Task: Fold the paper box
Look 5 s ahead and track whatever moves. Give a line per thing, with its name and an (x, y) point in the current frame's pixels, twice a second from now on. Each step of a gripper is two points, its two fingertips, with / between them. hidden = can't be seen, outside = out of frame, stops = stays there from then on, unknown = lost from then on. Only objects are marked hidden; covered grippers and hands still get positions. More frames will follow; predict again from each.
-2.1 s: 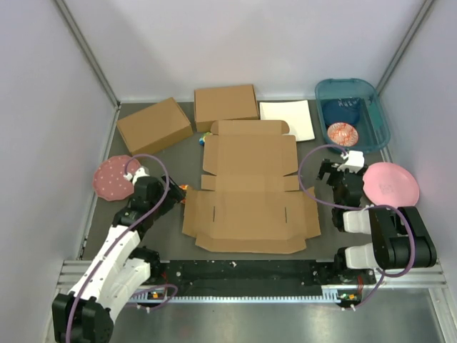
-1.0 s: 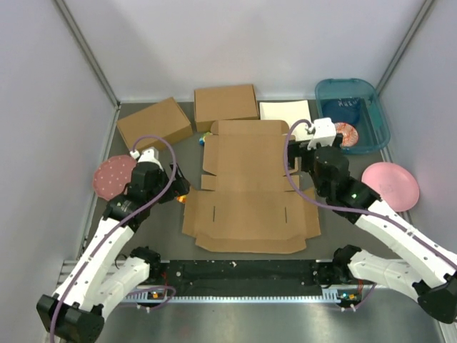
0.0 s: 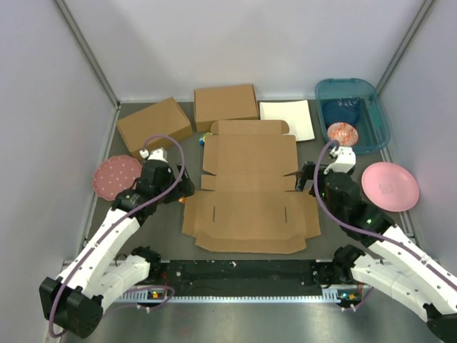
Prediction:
unfolded brown cardboard box: (251, 190) (251, 190) (251, 190) (251, 190) (251, 187) (256, 178) (264, 151) (259, 96) (299, 142) (310, 177) (286, 175)
robot's left gripper: (171, 194)/(193, 187) (174, 208)/(194, 201) (167, 210)/(188, 200) (174, 212)/(192, 205) (192, 216)/(192, 216) (199, 188)/(199, 188) (211, 161)/(211, 161) (216, 111)/(216, 111) (235, 131)/(235, 131) (237, 152)/(237, 152) (209, 129)/(220, 132)
robot's right gripper: (297, 172)/(324, 174) (289, 185)/(314, 184) (287, 188)/(312, 188) (287, 189)/(311, 189) (286, 192)/(310, 191) (286, 172)/(311, 169) (293, 171)/(317, 165) (301, 177)/(325, 170) (333, 175)/(352, 161) (323, 183)/(342, 170) (314, 186)/(335, 176)

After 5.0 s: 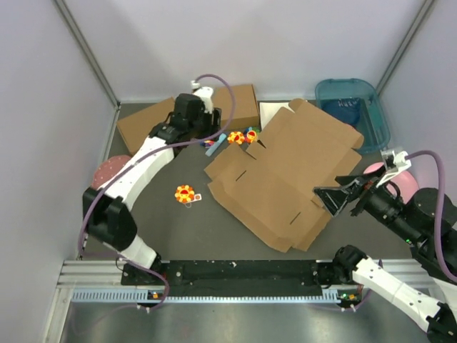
unfolded brown cardboard box: (284, 174) (284, 174) (284, 174) (287, 175) (288, 174) (254, 156) (277, 165) (283, 191) (263, 203) stops
plain pink plate: (390, 186) (390, 186) (390, 186) (387, 188) (379, 193) (373, 197) stops
robot's left gripper: (204, 128)/(219, 131) (212, 203)/(231, 195) (222, 221)/(239, 210) (239, 209)/(239, 209) (230, 164)/(230, 164) (226, 156)/(226, 156) (248, 148)/(248, 148) (233, 153)/(233, 153) (198, 139)/(217, 137) (187, 219)/(204, 204) (180, 230)/(192, 213)
robot's right gripper: (314, 186)/(335, 176) (304, 183)/(328, 179) (298, 190)/(320, 187) (303, 195)/(324, 192) (333, 182)/(354, 175) (332, 186)/(351, 173) (351, 191)/(368, 172) (345, 194)/(363, 175) (329, 195)/(348, 179) (300, 192)/(320, 181) (294, 193)/(311, 184)

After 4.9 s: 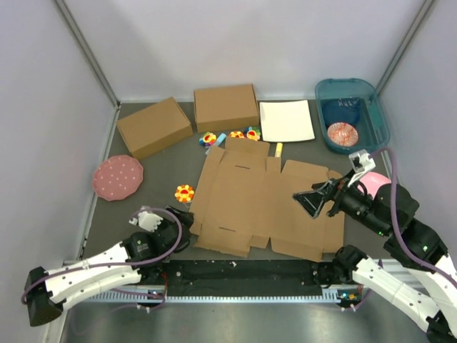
unfolded brown cardboard box: (263, 203) (263, 203) (266, 192) (250, 155) (289, 193) (277, 142) (270, 158) (266, 170) (266, 170) (267, 166) (270, 152)
yellow highlighter: (276, 155) (276, 155) (275, 155) (271, 153) (270, 153) hidden hidden (299, 146) (299, 146) (299, 146) hidden
robot's left gripper: (178, 232)/(190, 214) (193, 223)/(200, 215) (208, 192)/(208, 192) (218, 138)/(218, 138) (293, 136)/(293, 136) (238, 122)/(238, 122) (218, 140)/(225, 133) (177, 159)/(193, 149) (189, 189)/(206, 179) (212, 183)/(213, 182) (218, 154)/(218, 154)
robot's right gripper: (293, 193)/(311, 184) (292, 194)/(310, 187) (302, 193)/(320, 183) (319, 189)/(336, 174) (360, 191)/(376, 170) (368, 191)/(385, 171) (343, 189)/(363, 172) (316, 190)/(338, 177) (304, 187)/(325, 175) (303, 187)/(323, 175) (308, 190)/(328, 178)

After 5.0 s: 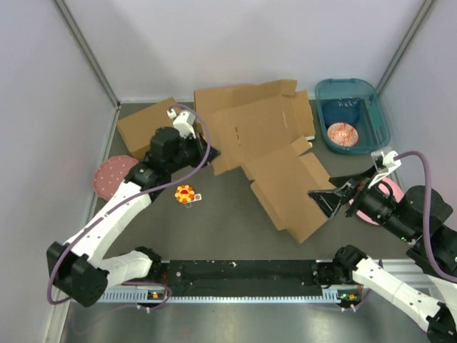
unfolded brown cardboard box: (270, 152) (271, 170) (260, 191) (254, 190) (254, 195) (255, 201) (254, 203) (253, 203) (253, 203) (246, 205) (241, 208)
robot's left gripper: (218, 152)/(218, 152) (216, 153)/(216, 153) (203, 167)/(203, 167) (204, 161)/(204, 161) (207, 166)/(207, 166) (211, 166)/(211, 166) (209, 165)/(209, 165) (208, 168)/(208, 168) (209, 168)/(209, 168) (203, 166)/(211, 168) (197, 168)/(209, 169)
robot's right gripper: (308, 189)/(328, 177) (305, 192)/(324, 178) (289, 199)/(309, 191) (276, 221)/(288, 219) (266, 181)/(287, 175) (252, 141)/(277, 128) (247, 140)/(265, 128) (248, 138)/(258, 131) (246, 136)/(251, 132) (253, 143)/(253, 143) (260, 146)/(260, 146)

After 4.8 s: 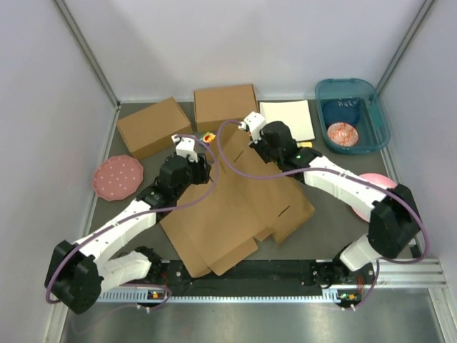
unfolded brown cardboard box: (236, 204) (249, 213) (255, 222) (258, 227) stops
robot's left gripper: (198, 164)/(209, 166) (201, 156)/(214, 159) (217, 139)/(230, 151) (226, 135)/(239, 154) (238, 141)/(246, 160) (240, 156)/(240, 156) (238, 156)/(239, 158) (239, 140)/(244, 148) (216, 147)/(232, 162) (212, 141)/(229, 157) (227, 144)/(239, 159)
robot's right gripper: (260, 146)/(260, 146) (256, 153)/(256, 153) (259, 163)/(259, 163) (259, 164)/(259, 164) (260, 164)/(260, 164) (262, 163)/(262, 163) (260, 163)/(260, 163) stops

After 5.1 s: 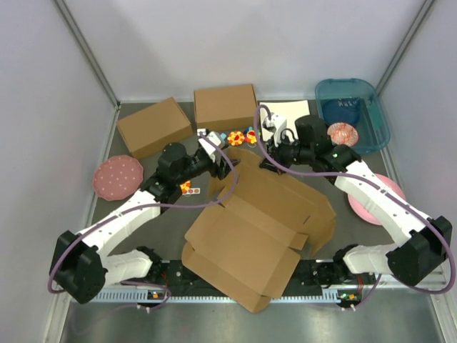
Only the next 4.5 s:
robot's left gripper: (228, 145)/(239, 159) (240, 157)/(246, 169) (254, 168)/(259, 179) (259, 166)/(266, 177) (225, 158)/(238, 174) (221, 193)/(221, 193) (215, 199)/(216, 199) (225, 197)/(226, 197) (240, 207)/(240, 208) (229, 183)/(234, 185)

